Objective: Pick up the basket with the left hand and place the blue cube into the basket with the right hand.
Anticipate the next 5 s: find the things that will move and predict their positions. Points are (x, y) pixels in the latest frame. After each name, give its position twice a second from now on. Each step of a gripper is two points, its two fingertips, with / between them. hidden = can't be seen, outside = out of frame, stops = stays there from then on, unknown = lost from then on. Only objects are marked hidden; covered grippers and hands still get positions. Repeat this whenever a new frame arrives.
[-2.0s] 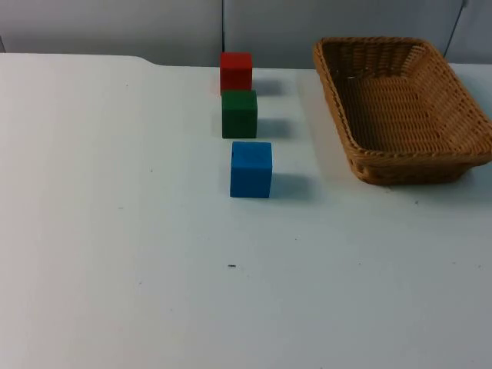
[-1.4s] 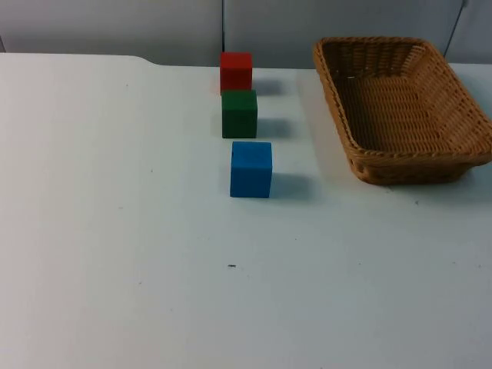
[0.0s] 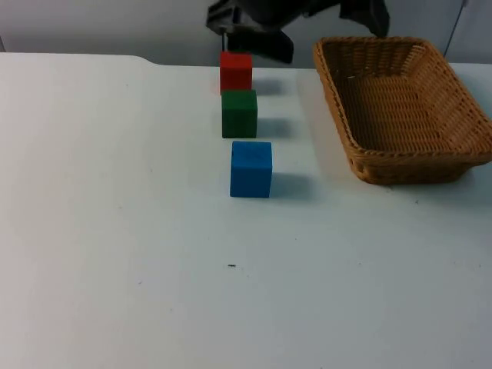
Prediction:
brown wicker basket: (402, 110) (402, 110) (403, 110) (405, 109) (406, 108) (427, 124) (395, 129) (347, 132) (271, 138) (96, 119) (98, 163)
robot's left gripper: (302, 56)/(379, 36) (325, 126)/(395, 116) (332, 152)/(398, 142) (337, 162)/(401, 150) (334, 152)/(398, 137) (356, 148)/(364, 146) (330, 104)/(339, 104) (329, 24)/(340, 25) (148, 156)/(158, 155) outside outside

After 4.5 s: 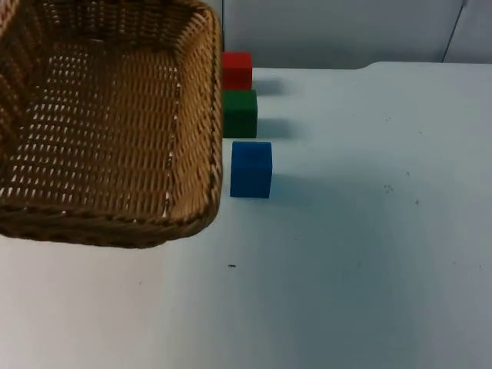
brown wicker basket: (96, 119) (98, 163) (86, 155) (73, 147) (63, 148) (61, 152) stops
blue cube: (251, 169) (251, 169) (251, 169) (251, 169) (251, 169) (251, 169) (251, 169) (251, 169) (251, 169) (254, 169) (258, 117)
robot's right gripper: outside outside outside outside outside (342, 19)/(421, 30) (241, 92)/(312, 107) (217, 161)/(286, 167) (215, 158)/(279, 162) (229, 167)/(269, 170) (234, 129)/(270, 131)

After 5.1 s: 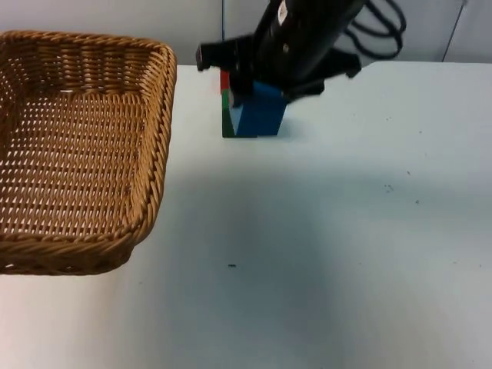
brown wicker basket: (61, 153) (63, 152) (66, 152) (68, 152) (68, 154) (66, 160) (63, 170) (60, 180) (61, 187) (60, 193) (56, 191)
blue cube: (258, 107) (198, 2) (94, 56) (80, 108) (72, 135) (65, 145) (64, 154) (64, 163) (69, 172) (69, 179) (64, 178)
robot's right gripper: (234, 100)/(272, 101) outside (43, 42)/(94, 31) (47, 126)/(93, 113) (43, 123)/(89, 110) (31, 118)/(97, 101) outside outside outside outside outside

